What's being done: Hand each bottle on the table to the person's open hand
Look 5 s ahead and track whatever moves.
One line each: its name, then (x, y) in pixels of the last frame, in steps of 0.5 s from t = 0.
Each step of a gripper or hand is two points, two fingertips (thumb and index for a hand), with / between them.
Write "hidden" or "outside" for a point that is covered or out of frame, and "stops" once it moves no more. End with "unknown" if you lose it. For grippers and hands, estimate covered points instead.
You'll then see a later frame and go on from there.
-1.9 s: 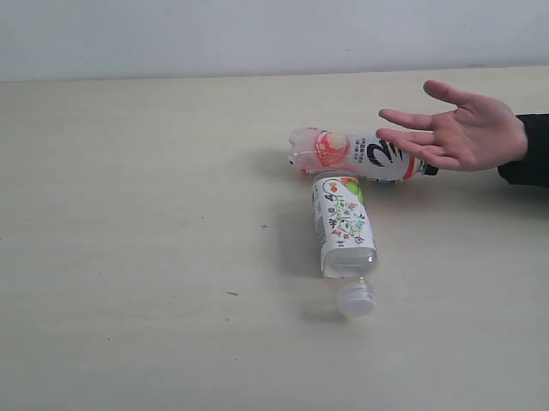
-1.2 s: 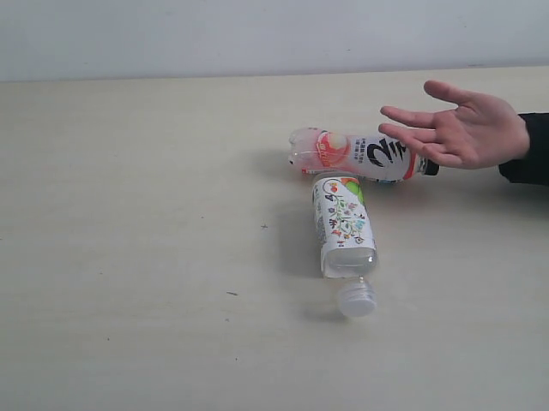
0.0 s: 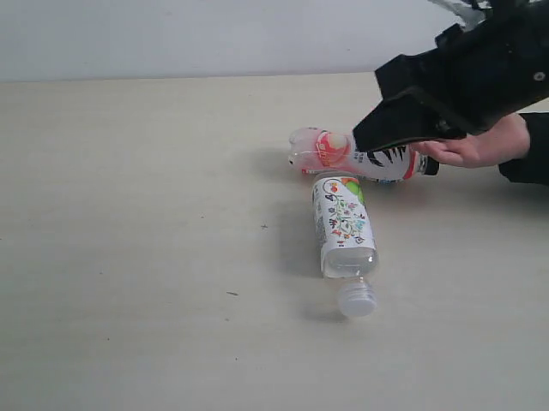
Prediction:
clear bottle with floral label and white cap: (345, 240) (345, 240) (344, 240) (344, 240) (344, 238) (395, 188) (492, 147) (508, 148) (471, 156) (473, 154) (478, 147)
person's hand: (426, 86)/(383, 109) (426, 86)/(383, 110) (426, 87)/(383, 110) (426, 87)/(383, 110) (426, 87)/(383, 110) (427, 87)/(383, 112) (431, 84)/(384, 119) (437, 85)/(392, 122) (443, 86)/(403, 121) (451, 77)/(407, 125) (456, 71)/(413, 118)
robot's right gripper: (354, 147)/(363, 148) (288, 194)/(351, 181) (296, 227)/(363, 216) (298, 241)/(363, 230) (306, 236)/(353, 228) (320, 176)/(373, 165) (519, 97)/outside (468, 148)/(520, 140) (438, 150)/(486, 144) (437, 131)/(498, 123) outside

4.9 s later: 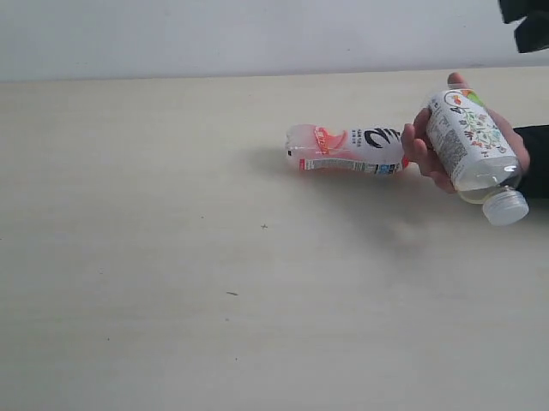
clear bottle with floral label and white cap: (474, 152) (493, 127) hidden hidden hidden hidden hidden hidden hidden hidden hidden
person's hand: (454, 75)/(407, 126) (467, 56)/(436, 87) outside outside outside outside (452, 48)/(410, 81) (441, 65)/(401, 96) (436, 75)/(398, 106) (438, 79)/(396, 119) (442, 81)/(396, 132)
robot's right gripper: (528, 40)/(532, 39) outside outside outside outside outside outside outside (417, 27)/(417, 26) (345, 103)/(345, 99) (335, 152)/(339, 108)

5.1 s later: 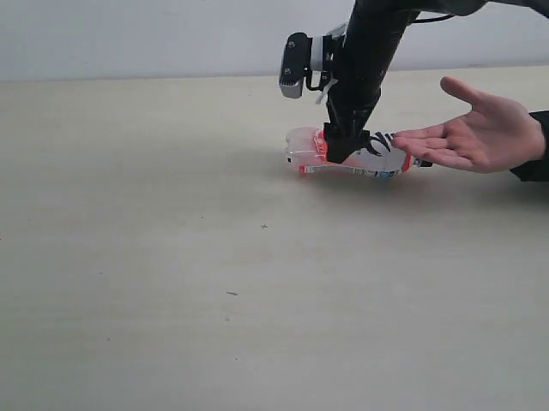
pink and white bottle with black cap: (356, 152) (356, 152) (358, 150) (387, 83) (421, 41) (472, 97) (504, 141) (467, 158) (470, 159) (467, 153) (466, 147)
person's hand: (443, 81)/(395, 134) (443, 80)/(395, 131) (443, 80)/(396, 132) (444, 80)/(394, 129) (443, 81)/(392, 127) (439, 90)/(390, 132) (436, 99)/(390, 136) (446, 107)/(398, 129) (449, 106)/(405, 128) (449, 106)/(398, 132) (449, 105)/(394, 138)
robot's right gripper: (334, 162)/(338, 117) (327, 174)/(331, 129) (326, 173)/(332, 144) (313, 73)/(337, 47) outside (465, 76)/(522, 57) (454, 120)/(498, 105) (425, 142)/(464, 130) (420, 148)/(475, 132) (448, 11)/(482, 3) (526, 53)/(526, 53)

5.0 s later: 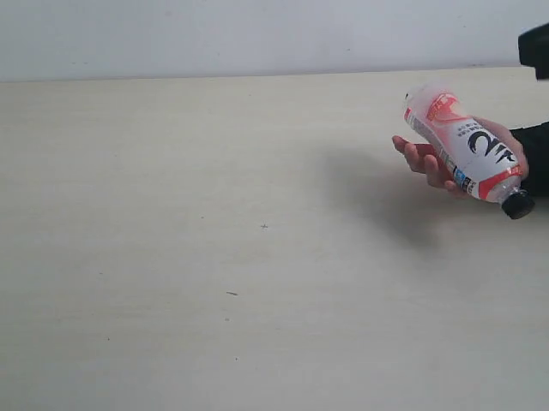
pink and white bottle with black cap: (466, 147) (479, 123) hidden hidden hidden hidden hidden hidden hidden hidden hidden
person's hand: (449, 105)/(394, 138) (462, 76)/(413, 129) outside outside outside outside outside outside outside outside outside
robot's right gripper: (526, 53)/(526, 53) outside outside outside outside outside outside outside outside outside outside

